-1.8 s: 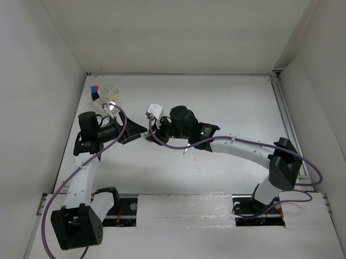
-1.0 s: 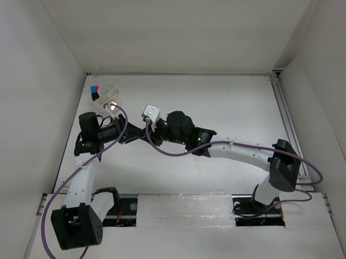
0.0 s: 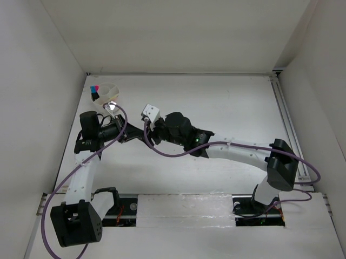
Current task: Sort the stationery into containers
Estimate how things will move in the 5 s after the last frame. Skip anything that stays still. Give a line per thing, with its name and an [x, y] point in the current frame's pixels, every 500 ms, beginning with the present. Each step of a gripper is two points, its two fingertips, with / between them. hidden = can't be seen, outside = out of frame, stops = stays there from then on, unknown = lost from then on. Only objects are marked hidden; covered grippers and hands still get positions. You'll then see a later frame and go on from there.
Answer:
small tan eraser: hidden [133, 127] [112, 81] hidden [114, 81] [114, 83] [112, 85] [112, 87] hidden hidden hidden
robot's left gripper: [143, 132]/[144, 131] [134, 123]/[135, 122] [110, 79]/[111, 78] [108, 74]/[109, 73] [111, 81]/[111, 80] [109, 84]/[110, 82] [107, 83]/[108, 82] [106, 86]/[108, 82] [107, 85]/[109, 81] [105, 71]/[114, 56] [83, 86]/[97, 67]
robot's right gripper: [137, 137]/[144, 124] [144, 138]/[153, 123] [155, 139]/[169, 126] [154, 150]/[167, 137] [153, 157]/[166, 144] [155, 160]/[168, 147] [155, 160]/[168, 147] [155, 160]/[168, 147] [155, 160]/[168, 147] [155, 159]/[170, 146] [143, 142]/[159, 133]

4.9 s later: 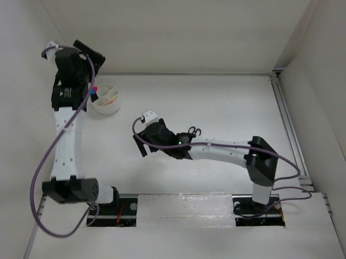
pink and white mini stapler: hidden [150, 135] [150, 135] hidden [154, 139] [148, 123] [144, 126] [141, 128] hidden [122, 103] [114, 79]
robot's left gripper: [87, 74]/[100, 54] [91, 131]/[105, 114] [88, 137]/[103, 120] [89, 136]/[104, 120] [111, 131]/[126, 119] [134, 128]/[142, 119] [135, 124]/[142, 117] [138, 123]/[140, 121] [139, 124]/[141, 122] [128, 114]/[130, 111] [104, 63]/[107, 60]
robot's right gripper: [141, 145]/[157, 135] [147, 141]/[161, 133] [147, 142]/[159, 134] [151, 137]/[156, 134] [155, 143]/[160, 139] [147, 130]/[152, 126] [144, 132]/[149, 128] [137, 134]/[143, 130] [138, 135]/[143, 131] [140, 129]/[152, 121] [155, 132]/[168, 125]

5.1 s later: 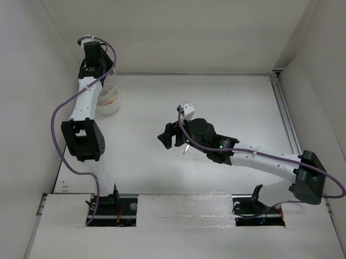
pink and white mini stapler: [112, 72] [114, 83] [114, 88] [114, 91] [113, 93] [113, 95] [111, 96] [111, 96] hidden hidden hidden
robot's left gripper: [107, 65]/[110, 63] [110, 78]/[114, 76] [111, 81]/[115, 79] [110, 85]/[114, 84] [109, 86]/[113, 84] [110, 88]/[114, 87] [104, 82]/[119, 76] [96, 72]/[114, 61] [99, 117]/[116, 104] [100, 115]/[117, 102] [102, 113]/[119, 102]
robot's right gripper: [158, 136]/[171, 129] [159, 149]/[171, 141] [160, 153]/[171, 144] [161, 154]/[172, 145] [161, 155]/[172, 146] [162, 155]/[173, 146] [162, 152]/[175, 143] [187, 128]/[204, 131] [202, 127]/[215, 131] [200, 132]/[212, 135] [203, 133]/[203, 133]

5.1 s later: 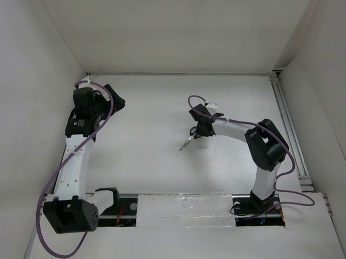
black-handled scissors: [191, 138] [173, 128] [154, 122] [140, 114] [119, 95] [104, 80] hidden hidden hidden hidden hidden
robot's left gripper: [107, 111]/[124, 101] [143, 111]/[153, 109] [147, 112]/[155, 112] [151, 113]/[151, 113] [135, 95]/[136, 95] [87, 63]/[89, 62] [76, 64]/[77, 63] [77, 72]/[78, 71] [82, 80]/[83, 79] [85, 82]/[86, 81] [86, 80]/[94, 74]
robot's right gripper: [203, 133]/[203, 133] [181, 111]/[181, 111] [162, 109]/[162, 109] [153, 109]/[153, 109] [157, 112]/[176, 107] [170, 140]/[186, 133] [164, 152]/[179, 144] [162, 155]/[177, 147] stops

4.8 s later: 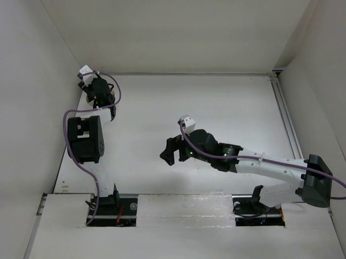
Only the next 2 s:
robot's left gripper: [86, 83]/[91, 78] [73, 62]/[90, 48] [67, 87]/[86, 70] [92, 140]/[109, 128] [90, 143]/[108, 131]
robot's right gripper: [160, 154]/[175, 146] [161, 147]/[177, 140] [178, 124]/[199, 119] [212, 124]/[234, 122] [233, 130]/[252, 130]

